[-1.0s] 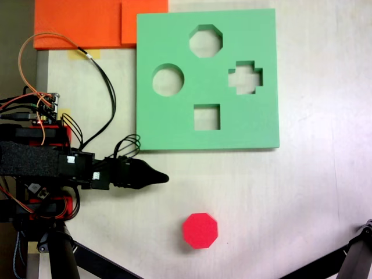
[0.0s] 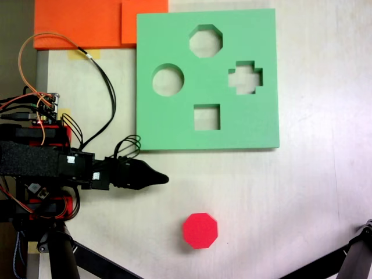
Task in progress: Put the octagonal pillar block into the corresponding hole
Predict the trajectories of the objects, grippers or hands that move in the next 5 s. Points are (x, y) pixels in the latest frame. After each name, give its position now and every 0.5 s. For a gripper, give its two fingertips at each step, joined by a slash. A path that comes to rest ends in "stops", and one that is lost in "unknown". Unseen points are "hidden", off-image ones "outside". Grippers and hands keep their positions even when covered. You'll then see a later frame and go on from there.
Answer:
red octagonal pillar block: (201, 230) (201, 230) (201, 230) (201, 230) (201, 230) (201, 230) (202, 230) (202, 228) (199, 226) (189, 205) (168, 108)
black robot gripper: (168, 178)/(168, 180) (137, 177)/(136, 202) (133, 174)/(129, 215) (158, 186)/(149, 242) (188, 203)/(179, 262) (200, 208)/(195, 263) (204, 211)/(200, 256) (204, 211)/(201, 246) (198, 208)/(195, 243) (188, 185)/(182, 223) (165, 87)/(161, 125)

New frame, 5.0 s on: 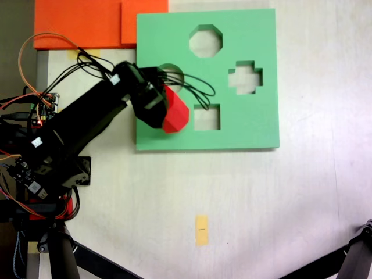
red octagonal pillar block: (168, 108) (189, 60) (199, 42) (203, 37) stops
black robot gripper: (165, 87)/(161, 125) (184, 43)/(181, 78) (193, 26)/(191, 60) (198, 21)/(195, 53) (199, 22)/(195, 55) (200, 22)/(196, 55) (205, 21)/(206, 56) (201, 17)/(202, 58) (174, 95)/(176, 135) (169, 179)/(170, 196) (171, 185)/(171, 188)

